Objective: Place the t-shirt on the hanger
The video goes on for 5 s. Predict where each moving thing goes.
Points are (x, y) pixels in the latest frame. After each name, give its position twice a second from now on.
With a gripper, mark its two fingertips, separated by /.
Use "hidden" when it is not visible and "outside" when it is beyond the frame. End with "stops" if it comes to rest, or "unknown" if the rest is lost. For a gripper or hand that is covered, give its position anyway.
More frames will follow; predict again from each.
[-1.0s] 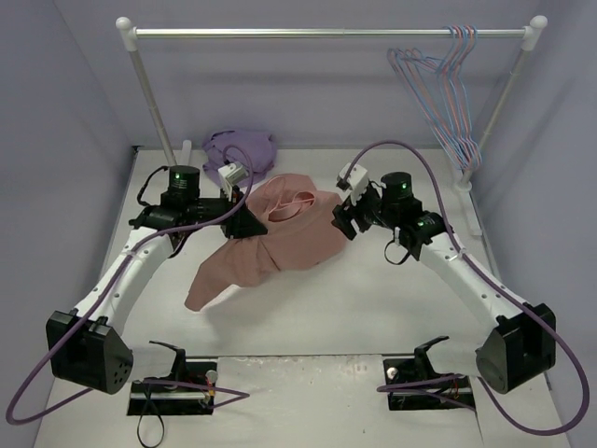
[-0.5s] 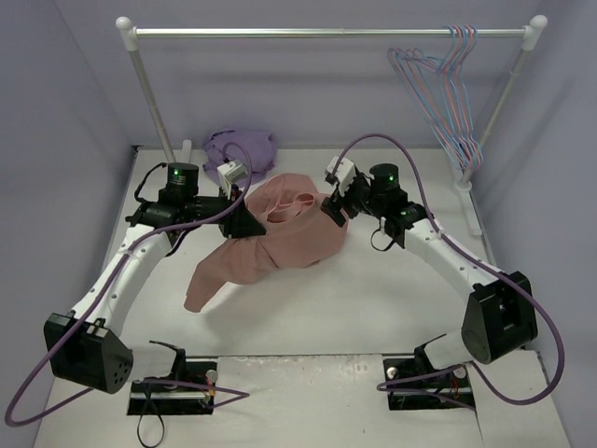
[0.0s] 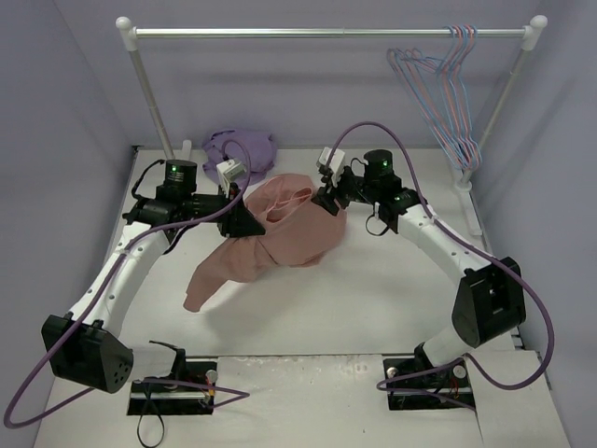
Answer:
pink t-shirt: (272, 236) (271, 235) (274, 231) (301, 197) (302, 116) (325, 162) (374, 154) (389, 165) (385, 170) stops
pink hanger: (282, 208) (281, 206) (281, 195) (302, 141) (319, 33) (343, 82) (406, 65) (416, 74) (410, 89) (406, 96) (405, 100)
robot's left gripper: (266, 230)/(266, 231) (267, 230)/(267, 231) (253, 217)/(255, 219) (193, 176)/(211, 182) (168, 165)/(190, 168) (169, 174)/(191, 175) (179, 179)/(200, 179) (181, 183)/(202, 183) (185, 184)/(206, 184) (182, 188)/(204, 188) (133, 195)/(158, 193)
robot's right gripper: (311, 198)/(319, 181) (304, 201)/(307, 191) (317, 201)/(317, 200) (352, 173)/(353, 171) (391, 35)/(393, 33) (380, 128)/(382, 127) (439, 107)/(441, 107) (434, 110)/(436, 110) (424, 120)/(426, 120) (404, 115)/(447, 107) (440, 168)/(489, 161)

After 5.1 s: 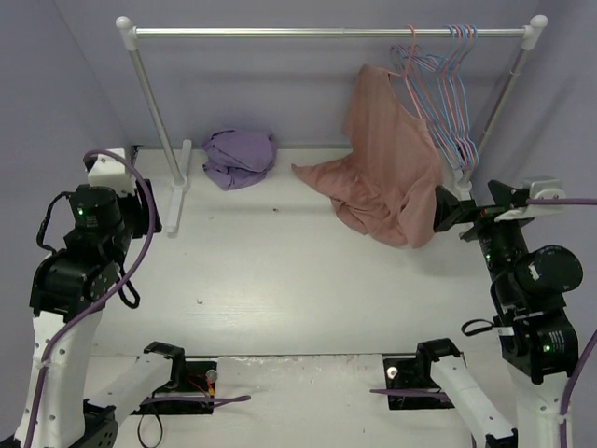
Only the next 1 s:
robot's left gripper: (128, 206)/(154, 204) (131, 220)/(156, 218) (130, 224)/(155, 221)
robot's right gripper: (440, 185)/(488, 180) (456, 221)/(503, 222) (451, 230)/(497, 231)

